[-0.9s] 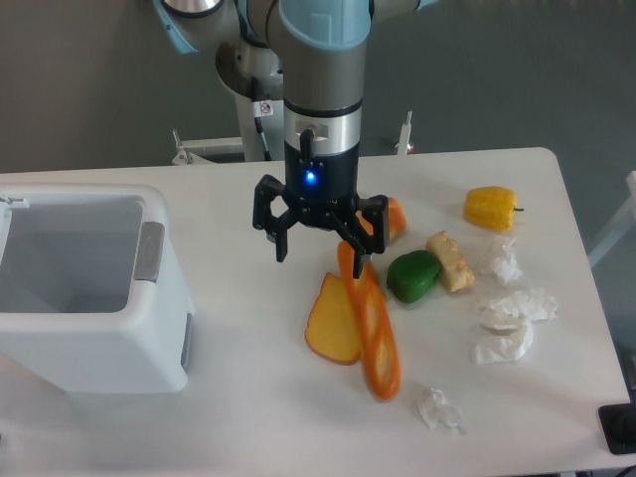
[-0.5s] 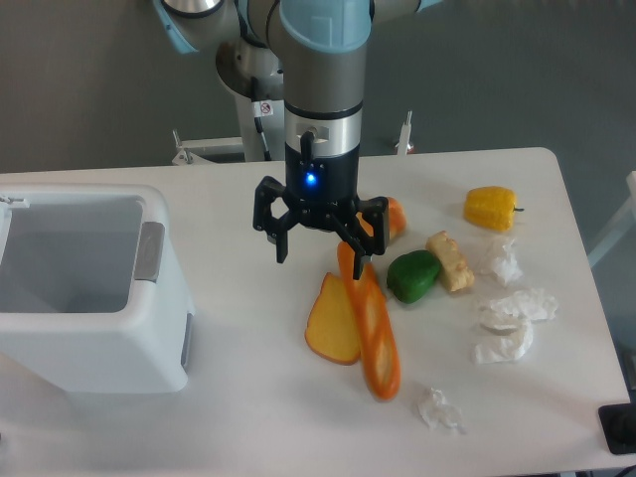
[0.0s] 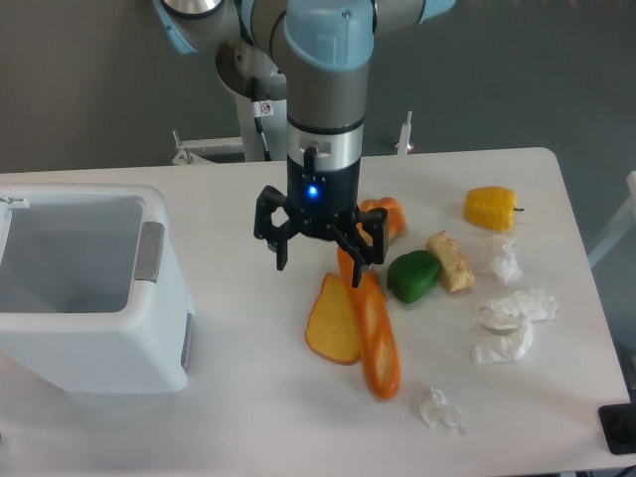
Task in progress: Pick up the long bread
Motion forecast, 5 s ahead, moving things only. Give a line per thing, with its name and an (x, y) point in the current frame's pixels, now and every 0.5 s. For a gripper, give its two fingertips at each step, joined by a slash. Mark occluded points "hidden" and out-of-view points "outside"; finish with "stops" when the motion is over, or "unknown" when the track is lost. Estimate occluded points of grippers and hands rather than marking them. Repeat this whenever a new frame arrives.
gripper: (353, 282)/(285, 266) (349, 293)/(282, 276) (385, 292)/(318, 282) (412, 289)/(349, 290) (397, 306)/(338, 307) (394, 317)/(339, 320) (410, 317)/(355, 321) (413, 320)/(358, 326) (416, 328)/(363, 338) (414, 333)/(363, 344) (412, 337)/(362, 348)

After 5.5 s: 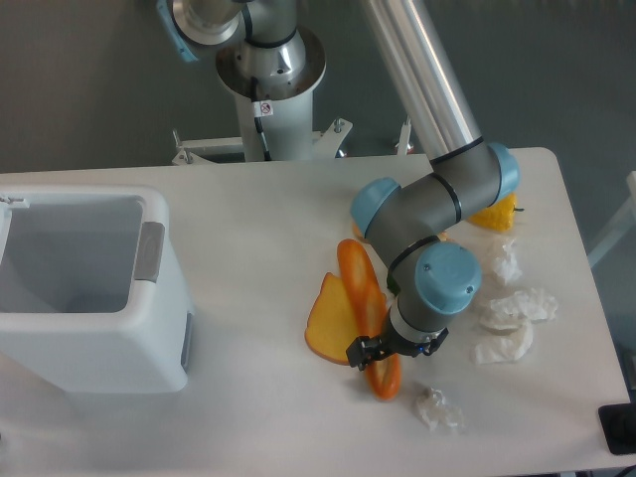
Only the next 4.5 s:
long orange baguette: (370, 319) (370, 319) (370, 319) (366, 319) (362, 319) (361, 317) (369, 305) (359, 294) (349, 284) (344, 277)
gripper: (410, 350)/(362, 363) (410, 355)/(361, 368) (404, 359)/(362, 369) (389, 364)/(371, 368) (379, 364)/(365, 367) (375, 356)/(360, 358) (381, 342)/(364, 342) (366, 335)/(352, 333) (327, 324)/(314, 319) (314, 302)/(301, 296)

